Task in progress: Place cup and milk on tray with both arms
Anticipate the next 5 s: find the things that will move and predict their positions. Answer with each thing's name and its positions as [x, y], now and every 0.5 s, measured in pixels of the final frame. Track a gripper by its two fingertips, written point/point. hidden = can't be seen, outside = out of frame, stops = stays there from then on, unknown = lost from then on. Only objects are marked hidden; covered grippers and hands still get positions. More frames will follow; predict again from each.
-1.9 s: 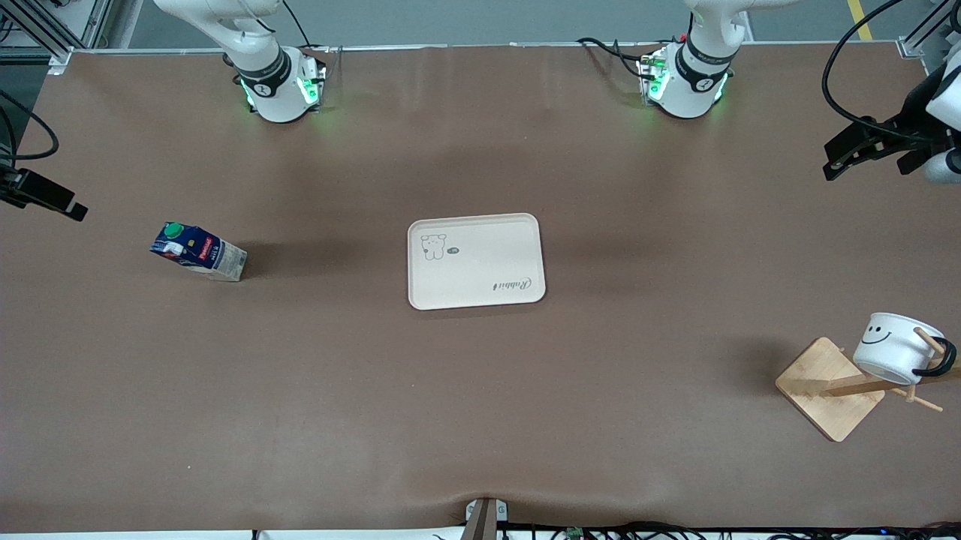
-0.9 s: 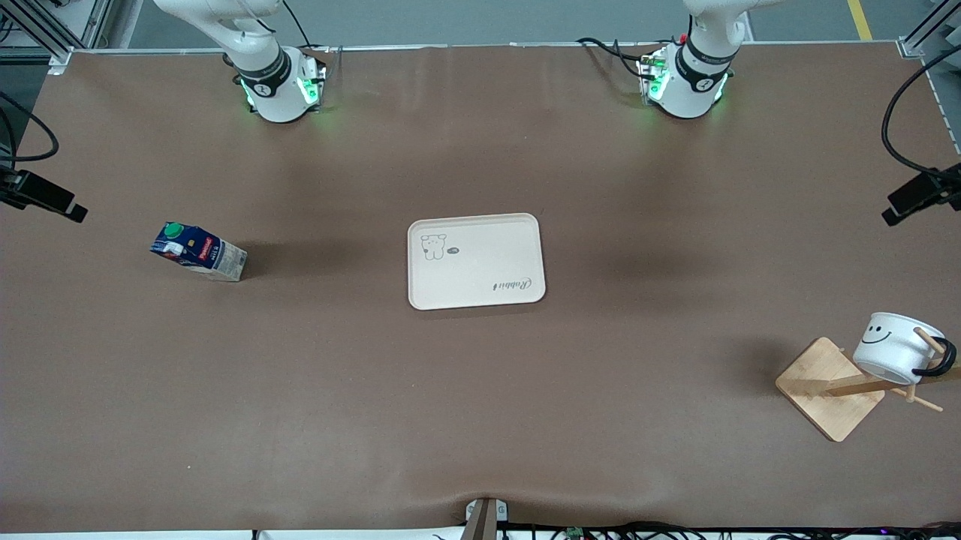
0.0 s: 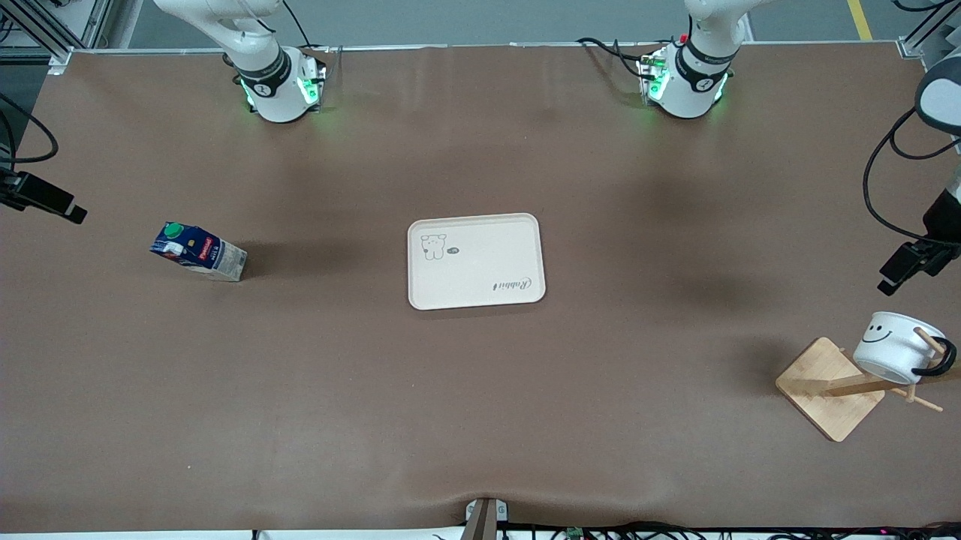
white smiley mug: [901, 348] [901, 348] [901, 348] [901, 348] [900, 349] [891, 336] [891, 323] [897, 317] [893, 315] [887, 312] [885, 303]
robot's left gripper: [888, 292]/[928, 274] [891, 325]/[929, 307] [890, 336]/[917, 327] [887, 339]/[889, 339] [885, 343]/[885, 343] [875, 330]/[875, 330] [883, 317]/[883, 317] [893, 315]/[893, 315] [892, 315]/[892, 315] [876, 307]/[876, 307] [877, 298]/[877, 298]

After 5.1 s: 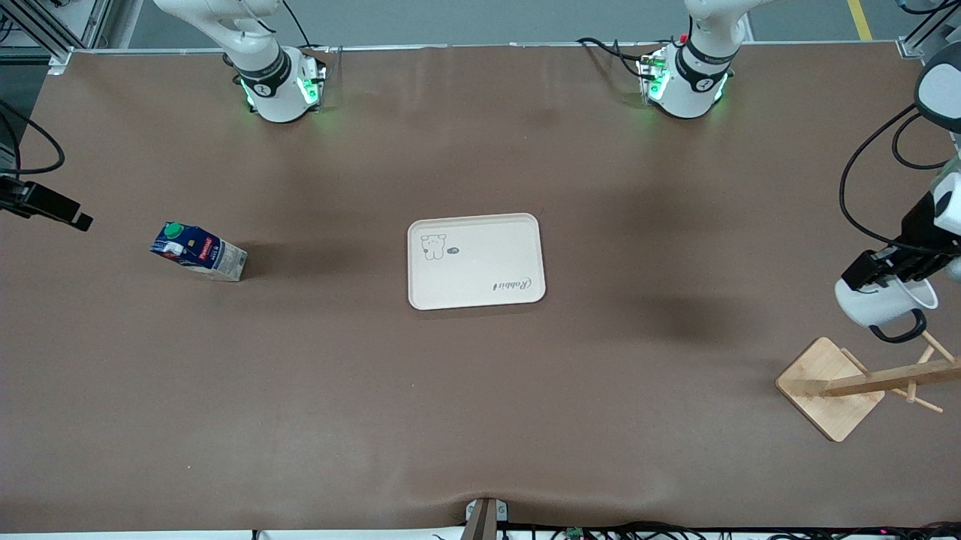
white smiley mug: [884, 301] [811, 291] [700, 276] [600, 242] [544, 230] [532, 235] [522, 239] stops
robot's left gripper: [872, 295]/[872, 295] [799, 285]/[799, 285] [685, 271]/[685, 271] [582, 242]/[582, 242] [520, 233]/[520, 233] [506, 243]/[506, 243] [506, 242]/[506, 242] [487, 252]/[511, 245] [500, 262]/[543, 245] [611, 259]/[666, 243] [701, 273]/[755, 251]
robot's right gripper: [34, 212]/[87, 225] [34, 213]/[88, 225] [35, 213]/[88, 225] [39, 217]/[92, 229] [44, 223]/[97, 234] [57, 232]/[109, 243] [115, 251]/[159, 260] [166, 255]/[208, 263] [176, 248]/[221, 253] [140, 242]/[189, 247] [131, 251]/[178, 256]

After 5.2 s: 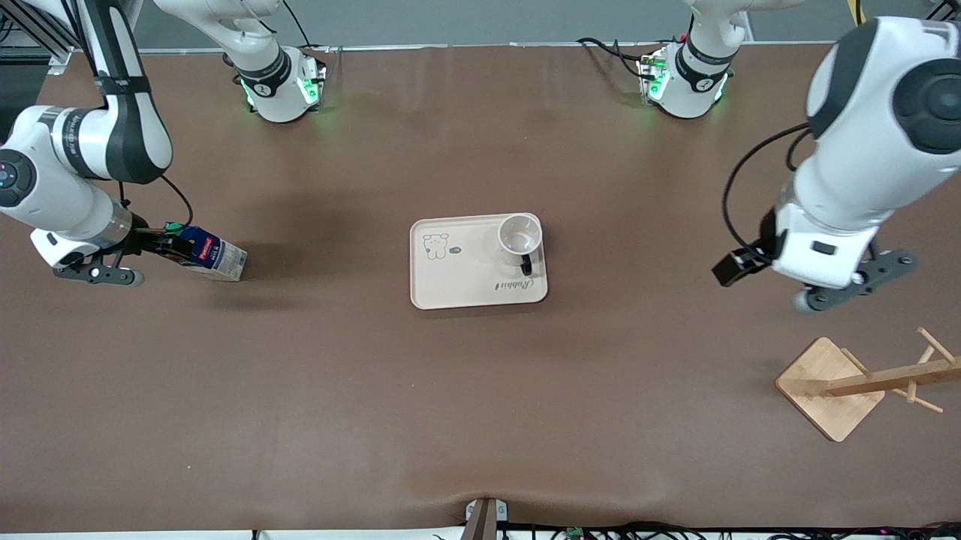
blue milk carton: [198, 251] [214, 237] [254, 225] [350, 220] [431, 217] [435, 228] [440, 238] [443, 246] stops
robot's left gripper: [726, 280]/[779, 255] [827, 273]/[884, 247] [860, 249]/[920, 226] [876, 249]/[934, 226] [864, 244]/[926, 225] [852, 214]/[921, 199] [833, 197]/[897, 187] [812, 186]/[876, 177] [813, 185]/[877, 176] [816, 180]/[881, 171] [818, 179]/[882, 170]
robot's right gripper: [139, 250]/[185, 255] [168, 246]/[196, 250] [210, 225]/[238, 225] [328, 215]/[355, 209] [421, 216]/[447, 215] [424, 244]/[451, 244] [425, 247]/[460, 247] [417, 251]/[462, 252] [369, 247]/[420, 250] [229, 246]/[283, 242] [133, 236]/[187, 227]

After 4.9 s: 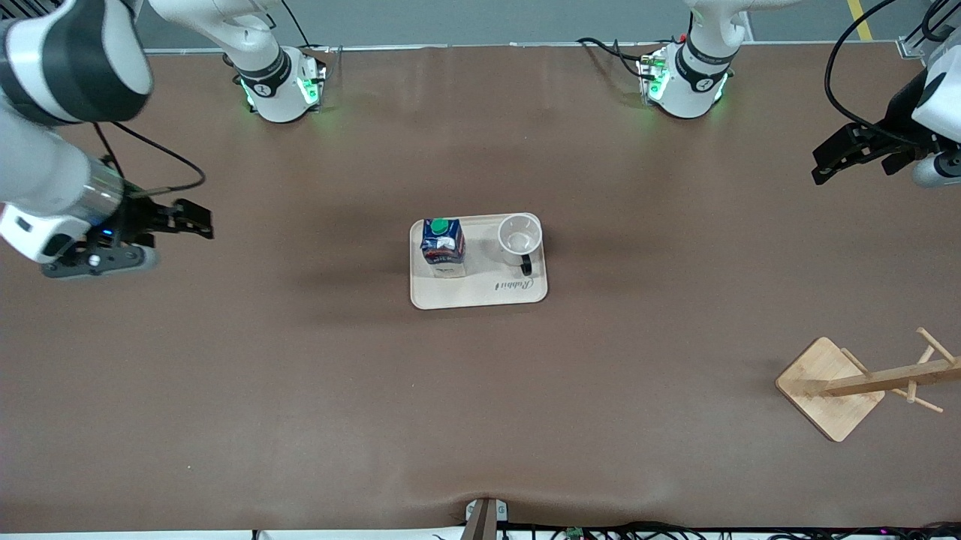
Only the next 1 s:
robot's right gripper: [155, 242]/[209, 233] [81, 213]/[136, 207] outside/[49, 189]

